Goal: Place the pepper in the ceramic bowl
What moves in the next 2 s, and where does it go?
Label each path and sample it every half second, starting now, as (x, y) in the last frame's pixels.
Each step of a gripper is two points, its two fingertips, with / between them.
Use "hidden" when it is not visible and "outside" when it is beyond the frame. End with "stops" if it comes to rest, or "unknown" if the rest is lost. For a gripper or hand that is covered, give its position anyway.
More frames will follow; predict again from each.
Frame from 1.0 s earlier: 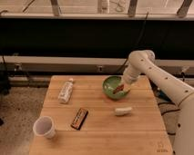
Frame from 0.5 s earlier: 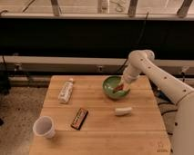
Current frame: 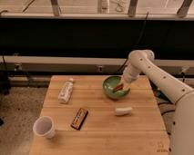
robot's right gripper: (122, 88)/(122, 87) (122, 88)/(122, 86) (123, 90)/(121, 84) (123, 90)/(121, 84) (124, 92)/(120, 83)

